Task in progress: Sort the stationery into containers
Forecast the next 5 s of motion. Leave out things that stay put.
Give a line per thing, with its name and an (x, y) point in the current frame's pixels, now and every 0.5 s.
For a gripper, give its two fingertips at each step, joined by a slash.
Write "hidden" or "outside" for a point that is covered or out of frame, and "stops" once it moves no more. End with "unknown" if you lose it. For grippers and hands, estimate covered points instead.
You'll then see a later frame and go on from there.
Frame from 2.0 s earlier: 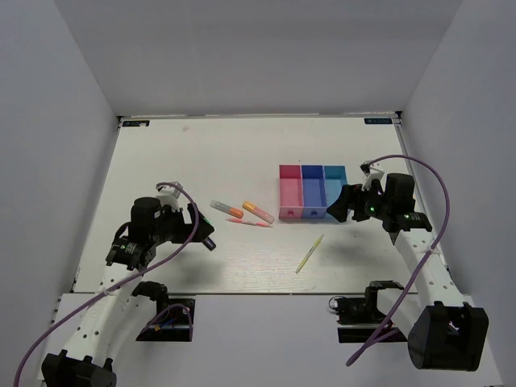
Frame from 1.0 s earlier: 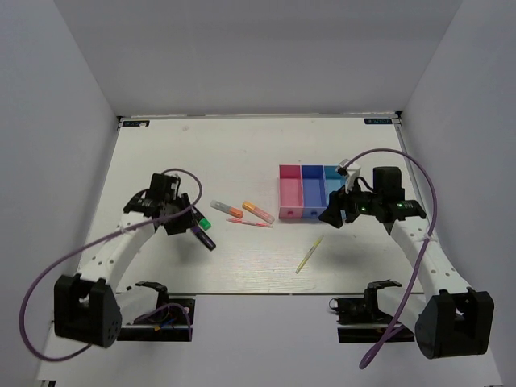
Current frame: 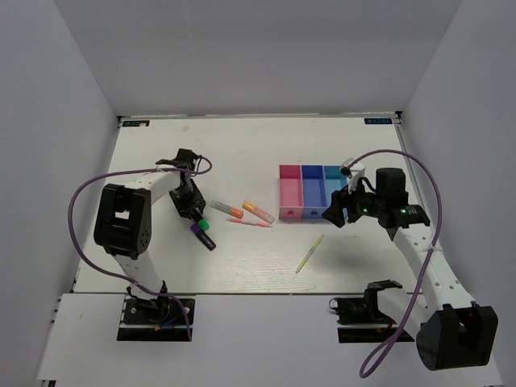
black highlighter with green cap: (198, 218) (198, 218) (215, 194) (284, 168) (289, 182) (288, 190) stops
black highlighter with purple cap: (203, 237) (199, 239) (199, 239) (199, 239) (199, 239) (199, 239) (199, 239) (199, 240) (199, 240) (217, 223) (289, 174)
robot's left gripper: (190, 217)/(200, 212) (193, 217)/(199, 214) (212, 190)/(219, 188) (285, 163)/(292, 162) (288, 179)/(294, 178) (291, 181)/(293, 181) (196, 223)/(212, 215) (193, 238)/(204, 230) (196, 243)/(203, 238) (207, 233)/(214, 230) (287, 170)/(294, 169)
robot's right gripper: (322, 214)/(336, 203) (322, 216)/(336, 205) (330, 211)/(330, 211) (334, 209)/(336, 208) (330, 213)/(341, 206) (330, 213)/(342, 206) (329, 215)/(343, 206) (330, 214)/(344, 206) (330, 214)/(344, 206) (333, 213)/(343, 207) (338, 211)/(341, 209)

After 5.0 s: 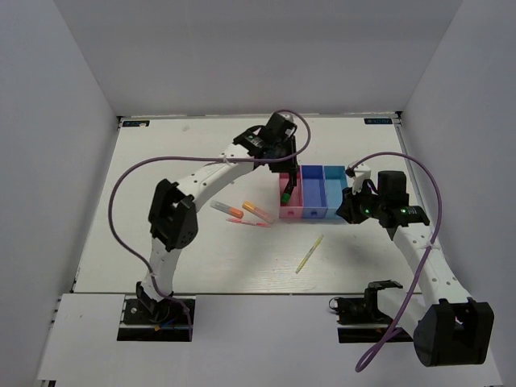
black highlighter with purple cap: (293, 172) (293, 181) (294, 194) stops
thin yellow pen: (310, 254) (310, 254) (310, 254) (310, 254) (310, 254) (310, 254) (312, 257) (312, 255) (305, 217) (316, 178) (314, 179)
robot's left gripper: (289, 170)/(297, 169) (288, 181)/(296, 181) (291, 182)/(294, 181) (218, 217)/(242, 219) (187, 237)/(209, 233) (189, 235)/(210, 231) (190, 235)/(211, 231) (190, 237)/(212, 233) (192, 238)/(213, 233) (193, 238)/(214, 233) (201, 239)/(217, 233)
robot's right gripper: (337, 211)/(341, 209) (333, 214)/(347, 206) (333, 214)/(346, 206) (328, 256)/(324, 237) (319, 254)/(315, 248) (314, 252)/(310, 247) (312, 252)/(312, 252) (314, 257)/(314, 257) (308, 214)/(308, 214) (317, 178)/(317, 178) (314, 181)/(318, 180)

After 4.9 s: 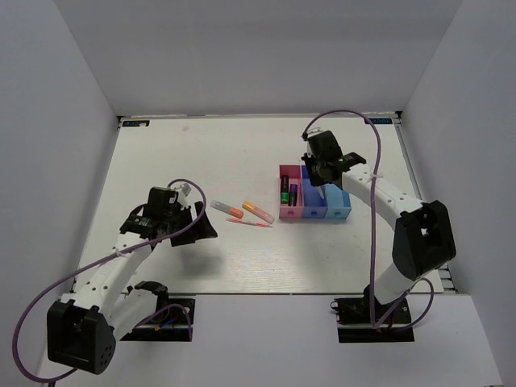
thin yellow pen: (314, 178) (314, 182) (312, 182) (313, 182) (315, 184) (313, 193) stops
thin pink pen: (249, 223) (249, 223) (249, 223) (249, 223) (249, 223) (249, 223) (249, 223) (249, 223) (249, 224) (246, 228) (240, 242)
robot's left gripper: (196, 239)/(215, 234) (217, 231)/(225, 228) (233, 228)/(238, 226) (237, 225)/(242, 223) (237, 225)/(242, 223) (237, 225)/(242, 223) (241, 227)/(243, 226) (244, 231)/(250, 227) (250, 222)/(256, 217) (247, 225)/(254, 218) (241, 233)/(248, 228)
robot's right gripper: (315, 179)/(317, 178) (314, 185)/(320, 183) (314, 185)/(316, 184) (315, 184)/(320, 183) (311, 185)/(326, 182) (315, 188)/(324, 185) (315, 186)/(322, 184) (322, 191)/(325, 190) (331, 201)/(334, 200) (337, 200)/(341, 199) (339, 199)/(343, 198)

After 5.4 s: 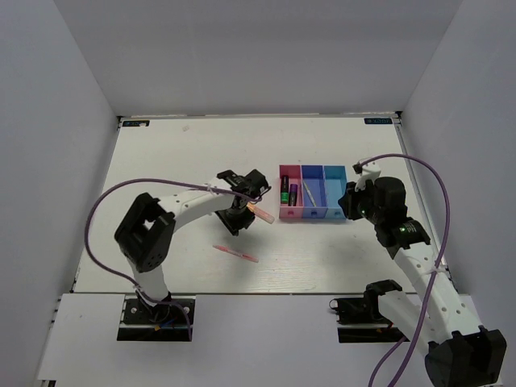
thin pink pen: (235, 253) (234, 258) (233, 263) (239, 261) (255, 245) (294, 185) (311, 172) (314, 183) (317, 190) stops
robot's left gripper: (236, 234)/(244, 228) (217, 265)/(228, 257) (222, 265)/(231, 257) (225, 263)/(226, 262) (251, 235)/(253, 235) (299, 169)/(301, 169) (311, 167)/(312, 166) (307, 175)/(316, 174) (270, 183)/(283, 179) (244, 200)/(251, 195) (249, 205)/(259, 198)
robot's right gripper: (340, 200)/(343, 199) (339, 200)/(343, 199) (341, 200)/(344, 199) (341, 201)/(345, 200) (342, 202)/(344, 201) (344, 202)/(345, 202) (348, 202)/(349, 202) (344, 202)/(355, 201) (339, 207)/(354, 203) (341, 210)/(349, 208) (341, 210)/(350, 208)

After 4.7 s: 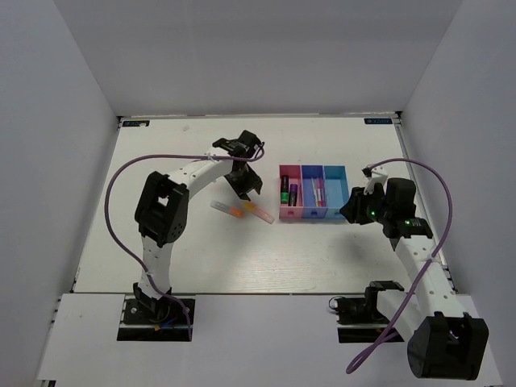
pink highlighter with yellow-orange cap: (258, 212) (258, 212) (258, 212) (257, 215) (270, 184) (321, 174) (337, 175) (338, 182) (338, 189) stops
robot's left gripper: (249, 199)/(257, 193) (250, 208)/(260, 202) (251, 214)/(260, 208) (253, 215)/(258, 212) (266, 185)/(272, 183) (331, 169)/(337, 167) (338, 169)/(343, 167) (332, 179)/(339, 177) (333, 180)/(333, 180) (241, 188)/(257, 179) (227, 213)/(239, 202)
robot's right gripper: (341, 210)/(349, 208) (341, 210)/(350, 208) (341, 210)/(350, 208) (343, 208)/(353, 207) (349, 207)/(349, 207) (356, 202)/(361, 201) (359, 201)/(366, 201) stops

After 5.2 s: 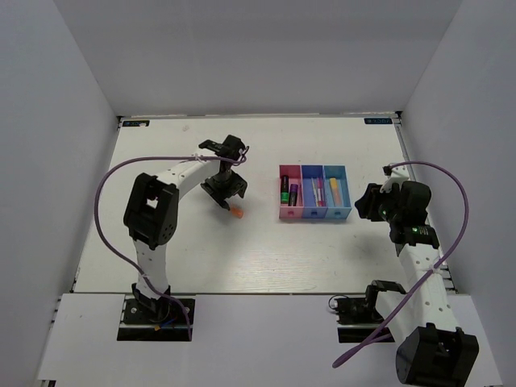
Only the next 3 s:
grey highlighter with orange cap: (227, 209) (226, 209) (224, 210) (254, 199) (304, 181) (341, 169) (343, 175)
robot's left gripper: (228, 209)/(240, 198) (224, 216)/(235, 206) (226, 217)/(230, 212) (246, 210)/(251, 207) (336, 165)/(341, 164) (342, 173)/(346, 172) (336, 177)/(346, 175)

